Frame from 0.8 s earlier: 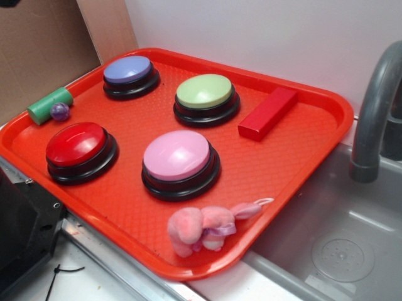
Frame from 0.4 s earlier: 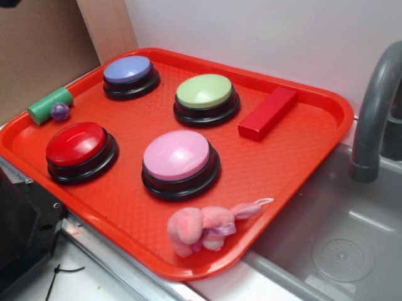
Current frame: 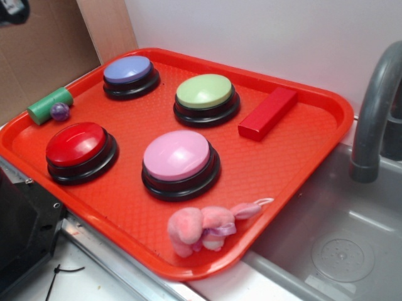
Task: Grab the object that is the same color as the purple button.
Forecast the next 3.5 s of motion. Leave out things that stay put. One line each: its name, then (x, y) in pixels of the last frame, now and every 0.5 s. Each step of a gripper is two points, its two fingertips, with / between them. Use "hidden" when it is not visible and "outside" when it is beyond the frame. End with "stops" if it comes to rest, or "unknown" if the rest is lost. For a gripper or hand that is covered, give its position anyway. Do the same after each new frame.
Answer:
small purple ball: (60, 112) (60, 112) (60, 112) (60, 112) (60, 112) (70, 101) (89, 84) (103, 71)
robot's right gripper: outside/(16, 20) outside/(37, 47) (17, 108)/(63, 81) (38, 121)/(76, 98) (43, 123)/(77, 100) (53, 123)/(76, 108) (59, 105)/(88, 94) (105, 81)/(136, 80)

